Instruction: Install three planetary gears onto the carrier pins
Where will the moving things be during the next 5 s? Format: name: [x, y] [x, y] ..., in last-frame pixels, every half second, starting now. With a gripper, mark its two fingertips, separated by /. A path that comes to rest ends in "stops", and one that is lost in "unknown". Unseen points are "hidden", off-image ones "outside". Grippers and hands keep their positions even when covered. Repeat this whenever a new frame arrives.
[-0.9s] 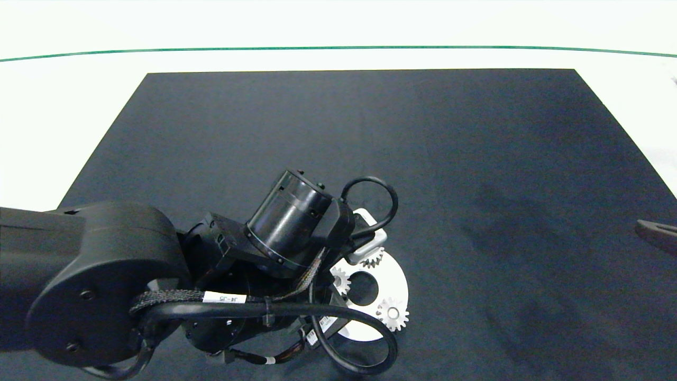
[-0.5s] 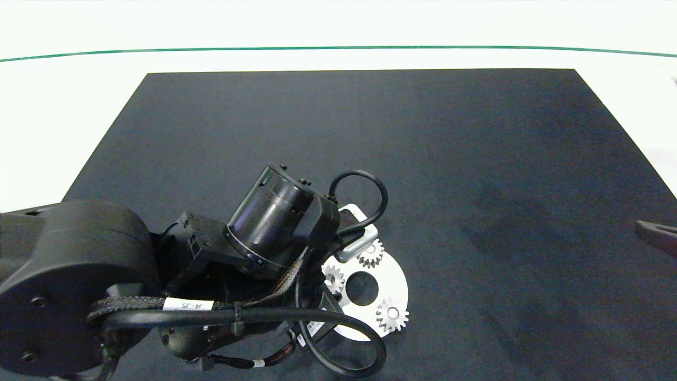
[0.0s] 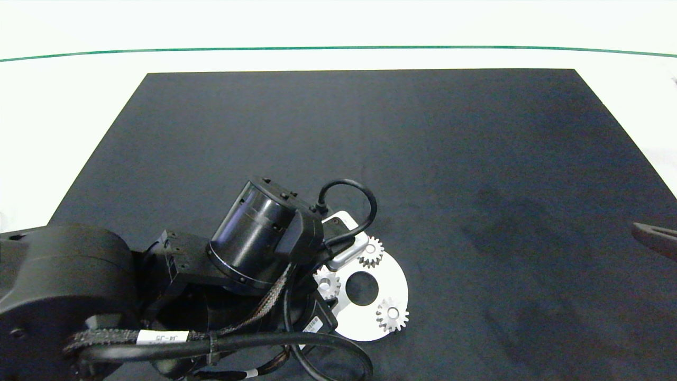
robot's left gripper: [319, 279]/[325, 289] [316, 279]/[322, 289] [311, 285]/[317, 295] [312, 287]/[319, 297] [312, 287]/[319, 297] [310, 290]/[316, 300] [313, 286]/[320, 296] [311, 286]/[316, 296] [313, 285]/[319, 296] [316, 289]/[321, 300] [321, 284]/[327, 295]

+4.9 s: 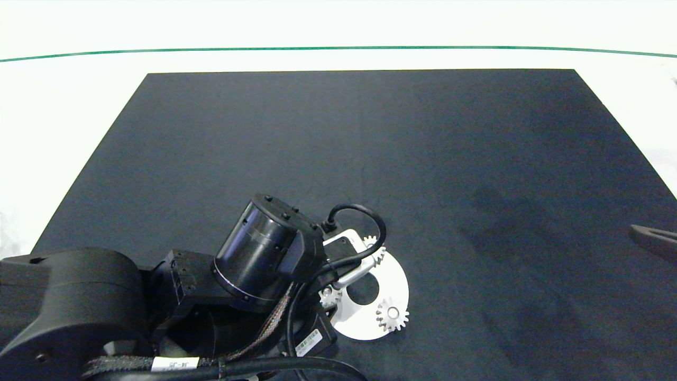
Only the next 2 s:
robot's left gripper: [320, 285]/[326, 296] [320, 283]/[328, 298] [295, 251]/[334, 316] [189, 217]/[244, 266] outside/[23, 252]
robot's right gripper: [635, 221]/outside [635, 221]/outside [635, 221]/outside [643, 220]/outside outside

